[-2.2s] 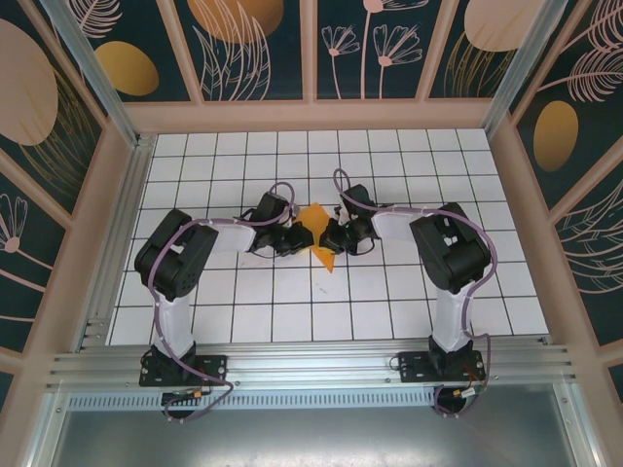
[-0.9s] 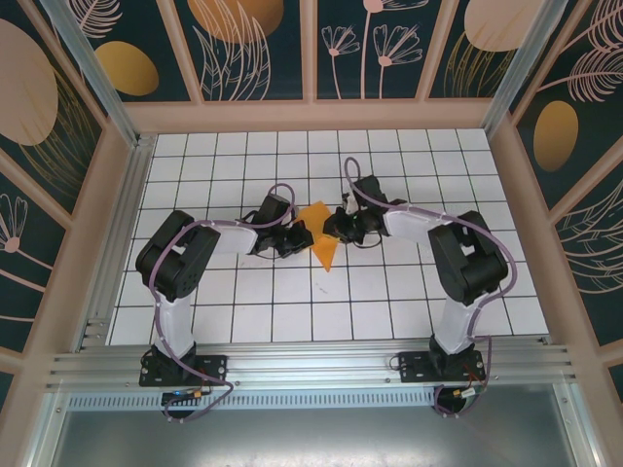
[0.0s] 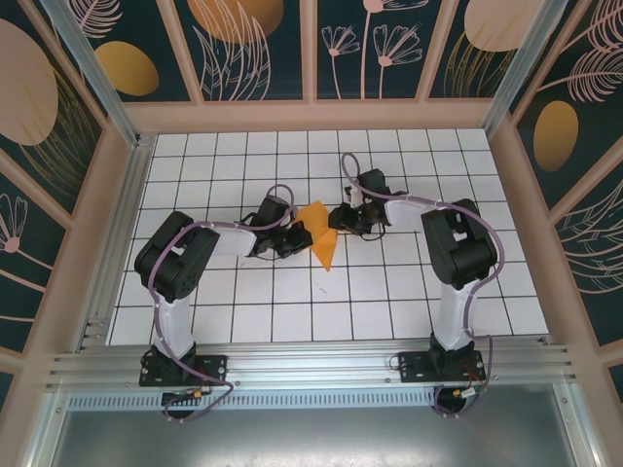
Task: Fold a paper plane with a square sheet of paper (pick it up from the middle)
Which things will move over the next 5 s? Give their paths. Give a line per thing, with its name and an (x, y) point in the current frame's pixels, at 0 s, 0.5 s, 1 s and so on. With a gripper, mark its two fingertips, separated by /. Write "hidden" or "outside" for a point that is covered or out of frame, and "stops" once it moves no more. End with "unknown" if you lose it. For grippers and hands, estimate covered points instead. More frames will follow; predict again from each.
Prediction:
robot's right gripper: (330, 225)/(339, 228) (328, 225)/(338, 228) (328, 226)/(338, 228) (329, 226)/(338, 228) (329, 226)/(338, 228) (333, 223)/(344, 226) (317, 257)/(321, 258) (319, 264)/(322, 265) (324, 272)/(327, 273) (321, 249)/(324, 249) (324, 256)/(326, 256)

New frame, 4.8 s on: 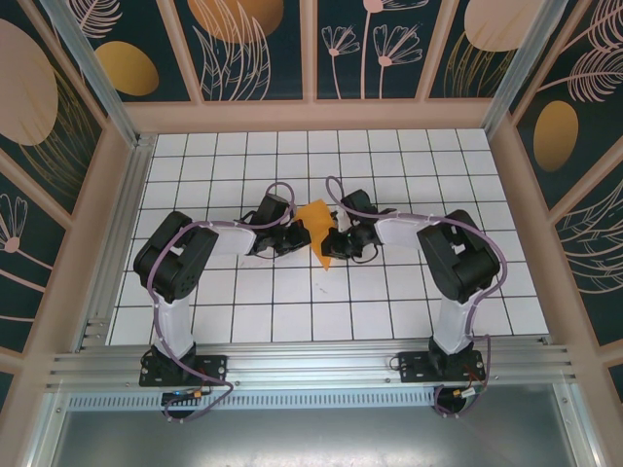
robot's right gripper: (323, 254)/(325, 254) (326, 255)/(328, 255) (326, 255)/(328, 255) (326, 255)/(327, 255) (323, 237)/(324, 238) (336, 230)/(337, 231) (333, 226)/(334, 226) (338, 233)/(339, 234) (326, 237)/(327, 237) (332, 232)/(333, 232) (334, 220)/(335, 220)

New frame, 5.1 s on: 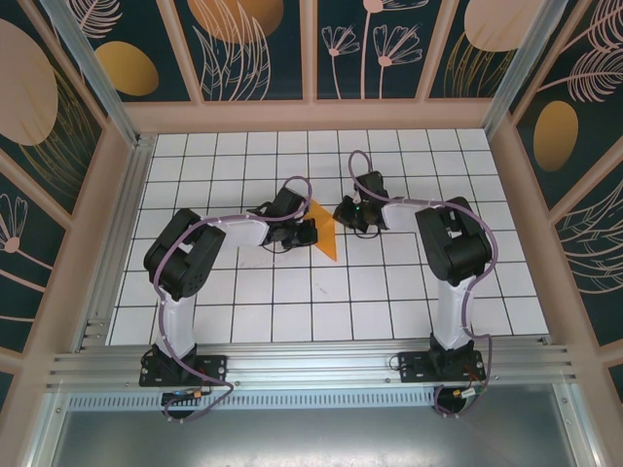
robot's left gripper: (314, 239)/(314, 239) (314, 239)/(314, 239) (314, 239)/(314, 239) (314, 239)/(314, 239) (314, 239)/(314, 239) (314, 238)/(315, 238) (329, 214)/(329, 214) (332, 222)/(332, 222) stops
robot's right gripper: (336, 217)/(336, 217) (333, 210)/(334, 210) (329, 223)/(330, 223) (340, 206)/(341, 207) (332, 227)/(333, 228) (333, 243)/(334, 244) (334, 243)/(334, 244) (333, 243)/(334, 244) (334, 235)/(334, 235) (333, 238)/(334, 238) (335, 255)/(336, 255)

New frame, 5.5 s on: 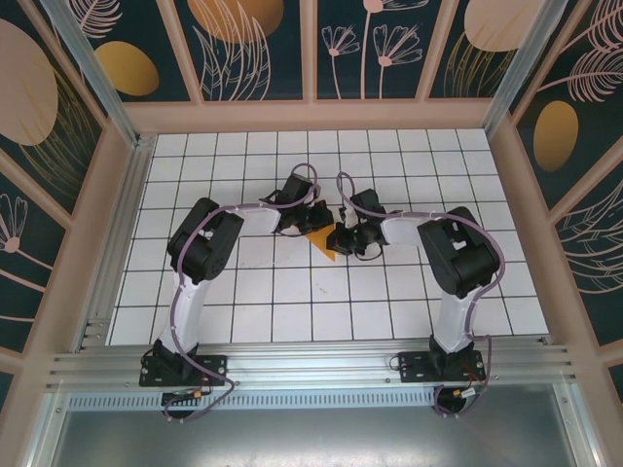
orange folded paper: (315, 224) (315, 224) (315, 223) (315, 223) (314, 223) (317, 230) (319, 236) stops
robot's left gripper: (331, 222)/(331, 222) (331, 222)/(331, 222) (319, 204)/(327, 201) (303, 236)/(311, 231) (308, 235)/(312, 232) (312, 234)/(312, 234) (312, 247)/(312, 247) (316, 241)/(316, 241) stops
robot's right gripper: (327, 248)/(327, 248) (338, 268)/(339, 268) (344, 231)/(358, 237) (329, 219)/(341, 224) (329, 219)/(340, 223) (339, 215)/(354, 222) (338, 247)/(352, 255) (334, 240)/(344, 246) (333, 236)/(342, 243) stops

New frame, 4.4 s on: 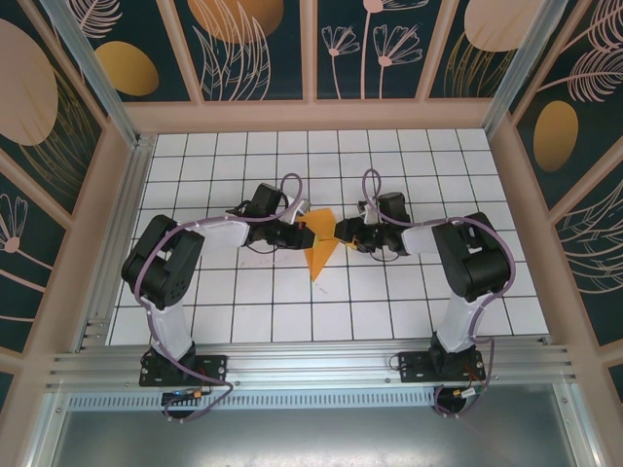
orange folded paper: (317, 237) (318, 235) (318, 234) (317, 233) (317, 236) (329, 237) (332, 238) stops
robot's left gripper: (316, 243)/(316, 243) (316, 241)/(316, 241) (315, 243)/(315, 243) (310, 241)/(310, 241) (303, 242)/(309, 241) (315, 243)/(318, 243) (319, 248)/(321, 248) stops
robot's right gripper: (332, 233)/(341, 239) (331, 232)/(341, 239) (326, 233)/(335, 239) (327, 236)/(334, 241) (332, 239)/(333, 239) (340, 239)/(341, 240) (346, 244)/(347, 245) (341, 245)/(346, 248) (336, 245)/(339, 247) (326, 239)/(333, 244) (326, 240)/(330, 244)

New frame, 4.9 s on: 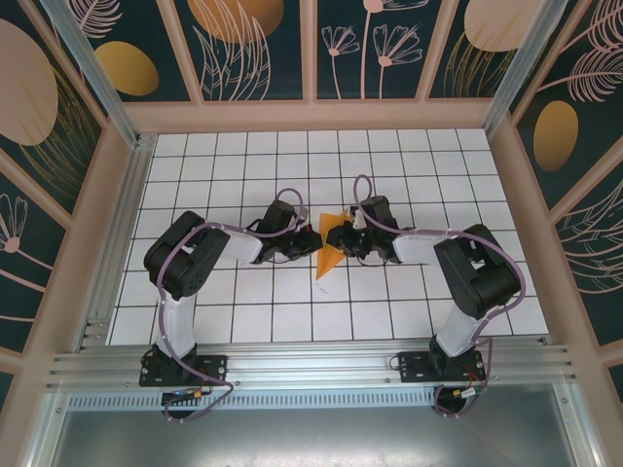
robot's left gripper: (323, 246)/(323, 246) (322, 245)/(323, 245) (320, 246)/(320, 245) (315, 248)/(317, 246) (317, 240)/(321, 235) (323, 234)/(327, 230) (323, 239)/(324, 238) (322, 238)/(323, 238) stops
robot's right gripper: (326, 241)/(330, 244) (325, 239)/(329, 242) (325, 245)/(329, 248) (326, 245)/(329, 247) (326, 245)/(329, 247) (326, 245)/(329, 247) (327, 246)/(330, 248) (335, 245)/(339, 247) stops

